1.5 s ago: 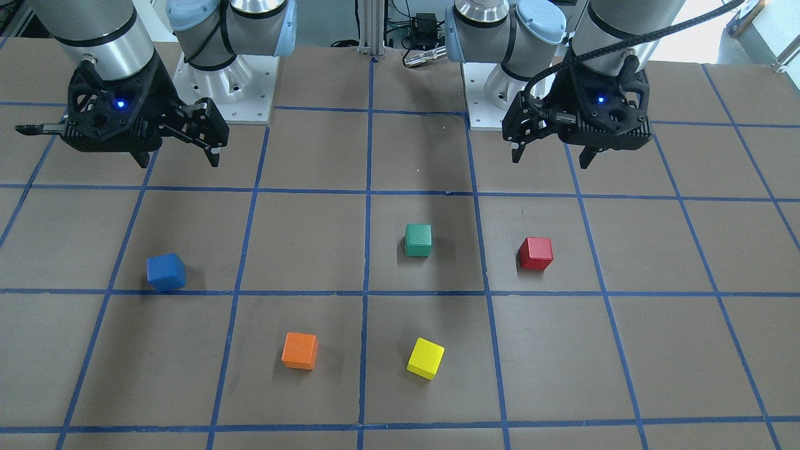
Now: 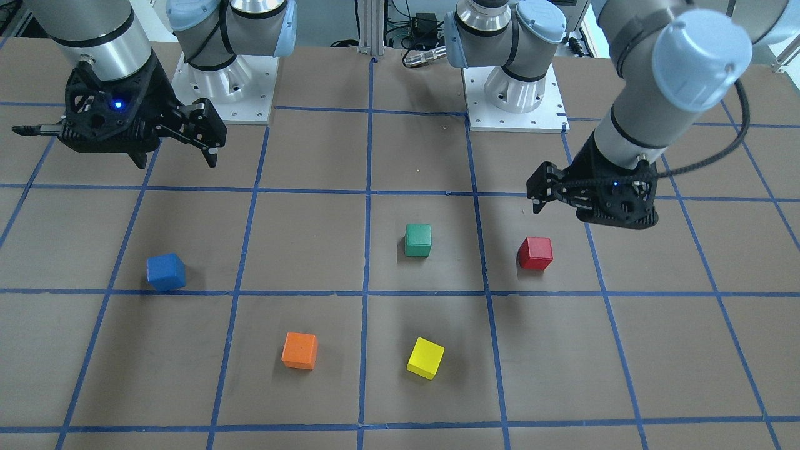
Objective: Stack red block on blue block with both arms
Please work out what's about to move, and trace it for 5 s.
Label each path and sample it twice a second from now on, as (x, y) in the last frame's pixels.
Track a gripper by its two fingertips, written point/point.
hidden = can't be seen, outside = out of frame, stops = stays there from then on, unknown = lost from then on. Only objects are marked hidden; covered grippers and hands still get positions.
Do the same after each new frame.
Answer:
red block: (535, 254) (535, 254) (535, 254) (535, 254) (529, 259) (524, 262) hidden hidden hidden (372, 291) (372, 291)
robot's left gripper: (591, 216)/(537, 209) (589, 253)/(543, 247) (576, 253)/(534, 250) (553, 253)/(514, 247) (546, 264)/(521, 261) (513, 274)/(487, 271) (429, 276)/(402, 272) (392, 284)/(365, 281) (387, 298)/(358, 294) (451, 286)/(400, 277) (553, 210)/(496, 199)
robot's right gripper: (212, 163)/(148, 163) (200, 163)/(135, 162) (200, 163)/(134, 162) (200, 164)/(135, 162) (200, 163)/(134, 161) (200, 163)/(134, 161) (200, 164)/(134, 162) (201, 164)/(136, 162) (205, 163)/(139, 161) (219, 176)/(157, 177) (269, 213)/(211, 217)

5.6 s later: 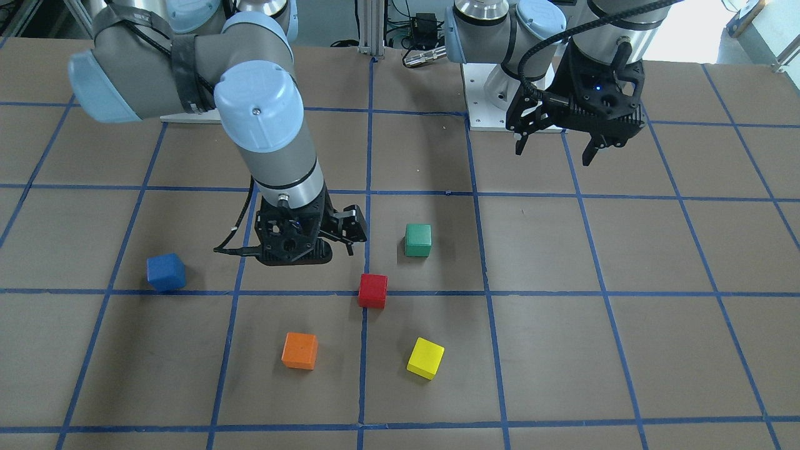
red block: (372, 291) (372, 291) (372, 291) (372, 291) (372, 291) (365, 288) (294, 278) (222, 266) (158, 254) (155, 259) (151, 264)
robot's right gripper: (349, 248)/(296, 251) (385, 268)/(335, 267) (389, 289)/(343, 286) (390, 298)/(347, 294) (389, 289)/(357, 286) (387, 280)/(361, 278) (333, 271)/(303, 267) (234, 263)/(203, 260) (177, 248)/(145, 250) (162, 253)/(132, 259) (165, 256)/(135, 263)

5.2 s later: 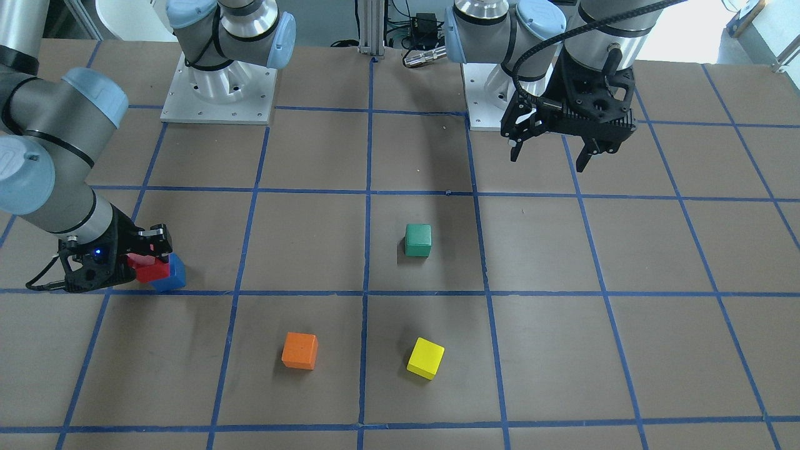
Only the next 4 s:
robot's right gripper: (166, 258)/(137, 265) (169, 260)/(140, 266) (172, 259)/(142, 266) (177, 255)/(128, 266) (160, 240)/(106, 247) (150, 191)/(88, 192) (211, 173)/(149, 171) (248, 156)/(187, 155) (240, 150)/(179, 148)

